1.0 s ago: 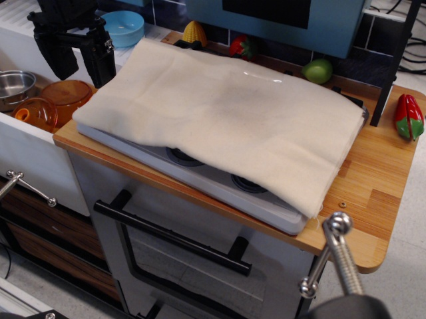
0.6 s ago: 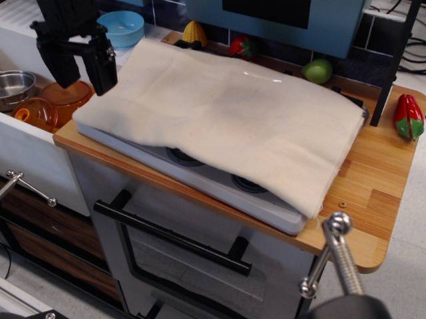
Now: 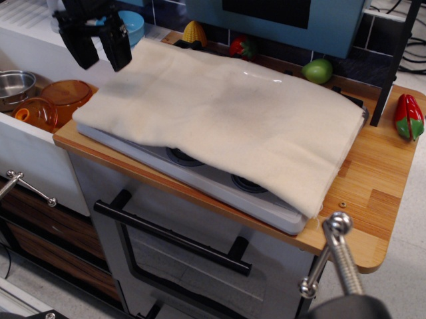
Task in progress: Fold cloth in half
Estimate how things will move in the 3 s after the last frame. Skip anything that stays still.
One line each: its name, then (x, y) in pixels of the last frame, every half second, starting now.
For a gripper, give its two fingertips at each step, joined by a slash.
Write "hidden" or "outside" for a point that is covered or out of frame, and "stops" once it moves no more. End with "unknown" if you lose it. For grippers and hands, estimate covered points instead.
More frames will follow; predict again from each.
cream cloth: (228, 116) (228, 116) (228, 116) (227, 116) (227, 116) (235, 114) (247, 114)
black robot gripper: (91, 65)/(118, 69) (95, 71)/(120, 75) (98, 95)/(123, 102) (105, 99)/(121, 104) (111, 95)/(115, 98) (139, 65)/(144, 67) (188, 33)/(192, 35)

